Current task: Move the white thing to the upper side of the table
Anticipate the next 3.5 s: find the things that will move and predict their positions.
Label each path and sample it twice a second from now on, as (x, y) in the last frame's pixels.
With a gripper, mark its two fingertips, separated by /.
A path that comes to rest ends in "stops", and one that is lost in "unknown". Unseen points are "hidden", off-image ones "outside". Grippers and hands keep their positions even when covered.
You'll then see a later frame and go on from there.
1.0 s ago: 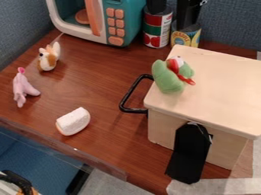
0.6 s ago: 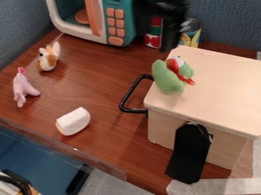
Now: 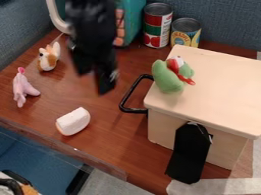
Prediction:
white toy sushi: (73, 121) (73, 121) (73, 122) (73, 117) (85, 93) (115, 66) (127, 62) (130, 62)
black robot gripper: (82, 75)/(104, 94) (65, 100)/(83, 119) (63, 111)/(79, 128) (65, 113)/(79, 128) (77, 91)/(92, 103) (107, 69)/(123, 77) (118, 66)/(135, 71) (117, 53)/(142, 57)

